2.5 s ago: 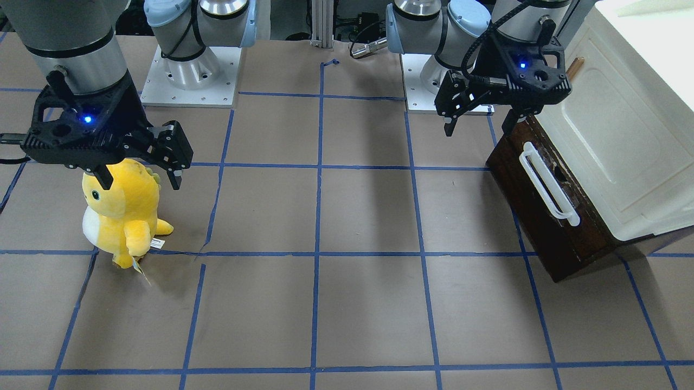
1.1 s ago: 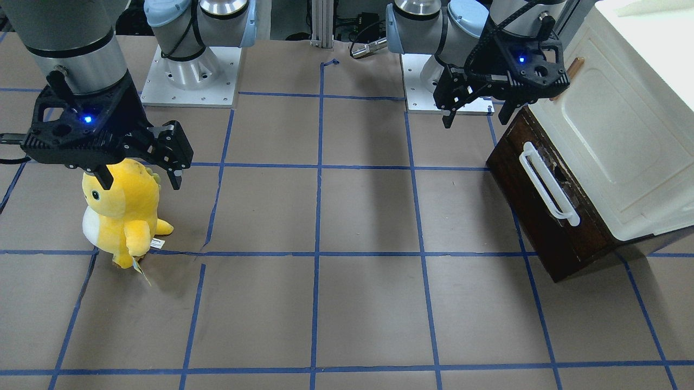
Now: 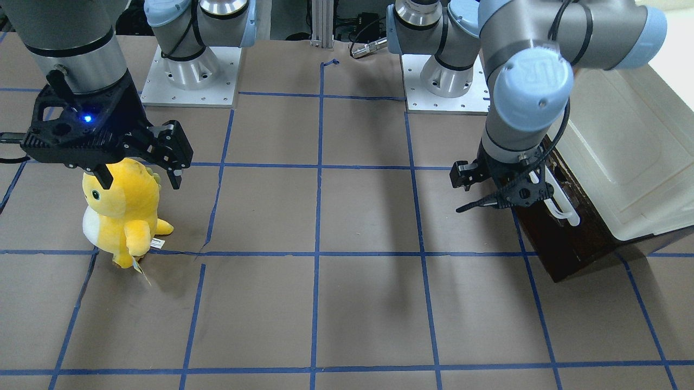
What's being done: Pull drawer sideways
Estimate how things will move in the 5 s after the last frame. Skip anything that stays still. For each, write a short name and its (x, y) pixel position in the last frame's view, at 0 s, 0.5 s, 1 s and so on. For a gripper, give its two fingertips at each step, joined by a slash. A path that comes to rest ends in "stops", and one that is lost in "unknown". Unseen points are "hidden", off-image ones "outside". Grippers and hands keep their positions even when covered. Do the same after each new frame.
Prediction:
robot's left gripper: (514, 173)/(468, 184) (516, 189)/(475, 205) (534, 168)/(497, 189) (546, 168)/(512, 185) (547, 176)/(515, 190) (546, 177)/(523, 187) (545, 171)/(528, 178) (548, 168)/(533, 174) (545, 171)/(535, 174) (543, 172)/(535, 175) (538, 174)/(530, 177)

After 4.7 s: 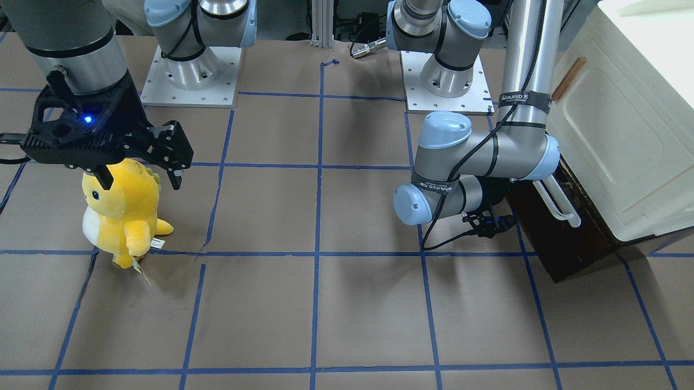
dark wooden drawer with white handle: (562, 188) (559, 189) (555, 190) (552, 191) (549, 191) (545, 192) stops
robot's left gripper: (542, 173)/(533, 176) (536, 174)/(528, 177) (529, 174)/(521, 178) (521, 175)/(514, 178) (514, 177)/(506, 180) (506, 178)/(499, 181) (499, 178)/(492, 181) (492, 178)/(491, 179) (488, 170)/(481, 173) (472, 136)/(429, 149) (482, 117)/(429, 122)

